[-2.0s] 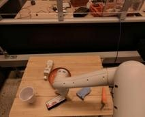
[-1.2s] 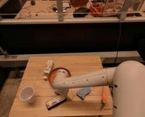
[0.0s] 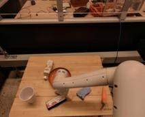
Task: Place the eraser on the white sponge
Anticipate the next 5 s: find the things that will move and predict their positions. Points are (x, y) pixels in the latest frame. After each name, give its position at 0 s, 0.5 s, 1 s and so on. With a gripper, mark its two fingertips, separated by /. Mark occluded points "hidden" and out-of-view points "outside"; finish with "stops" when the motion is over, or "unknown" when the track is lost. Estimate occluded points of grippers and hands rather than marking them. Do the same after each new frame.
robot's right gripper: (71, 99)/(57, 93) (71, 99)/(57, 93) (71, 99)/(57, 93) (71, 99)/(57, 93) (71, 99)/(57, 93) (71, 99)/(57, 93) (71, 99)/(57, 93) (70, 103)/(55, 95) (68, 105)/(55, 95) (62, 102)/(56, 99) (60, 100)/(59, 99)

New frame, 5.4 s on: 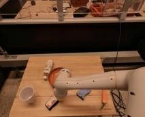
black eraser with red and white label: (54, 101) (55, 101) (53, 99) (51, 98) stops
robot's right gripper: (62, 101)/(57, 98) (67, 103)/(54, 94) (68, 103)/(55, 94) (67, 103)/(53, 94) (63, 99)/(48, 94) (61, 96)/(46, 92) (62, 98)/(46, 94) (62, 97)/(46, 94) (61, 98)/(46, 94) (61, 98)/(46, 95) (61, 99)/(46, 96)

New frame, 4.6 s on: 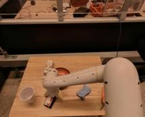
black eraser with red and white label: (51, 98) (52, 98) (52, 98) (52, 98) (54, 95) (57, 93) (61, 89) (67, 87) (73, 86) (78, 85) (81, 85)
orange-brown round plate: (60, 78) (60, 78) (60, 78) (60, 78) (61, 76) (61, 75) (62, 74) stops
robot's right gripper: (61, 98)/(46, 95) (60, 99)/(47, 96) (58, 98)/(50, 97) (57, 98)/(50, 97) (56, 94)/(55, 94) (59, 91)/(58, 91) (62, 88)/(61, 88) (67, 86)/(66, 85) (72, 85)/(71, 85) (77, 85)/(77, 84) (80, 86)/(79, 85)

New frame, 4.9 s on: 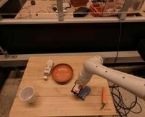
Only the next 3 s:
black eraser with red and white label: (80, 85) (82, 86) (83, 87) (83, 87) stops
robot's right gripper: (80, 86)/(79, 85) (81, 86)/(80, 85) (82, 87)/(81, 86) (83, 87)/(81, 86) (84, 88)/(81, 86) (85, 89)/(80, 85) (86, 90)/(80, 85)

